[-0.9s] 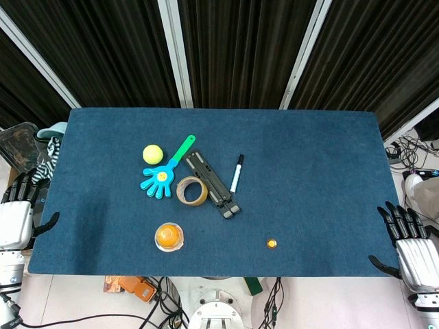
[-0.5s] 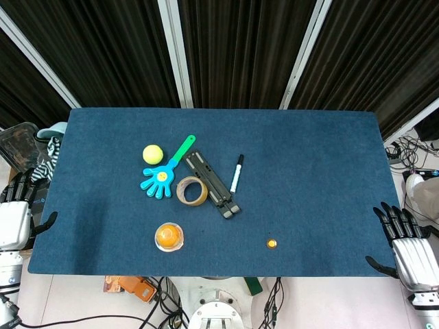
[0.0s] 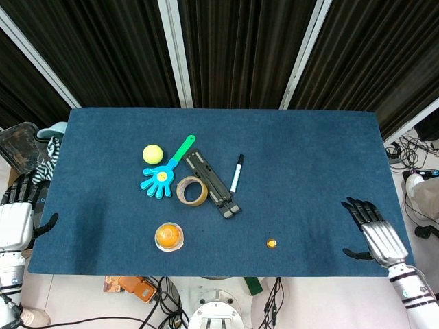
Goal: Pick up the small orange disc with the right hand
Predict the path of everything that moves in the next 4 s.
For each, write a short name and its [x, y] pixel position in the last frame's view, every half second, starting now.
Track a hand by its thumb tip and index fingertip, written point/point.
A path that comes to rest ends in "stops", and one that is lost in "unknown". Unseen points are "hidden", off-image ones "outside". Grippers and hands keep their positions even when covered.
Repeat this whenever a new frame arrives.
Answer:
right robot hand: [343, 249]/[342, 202] [304, 241]/[295, 198] [281, 251]/[267, 219] [278, 251]/[267, 226] [273, 250]/[266, 232] [272, 249]/[268, 238] [273, 249]/[269, 239] [273, 248]/[268, 237] [271, 244]/[268, 234]

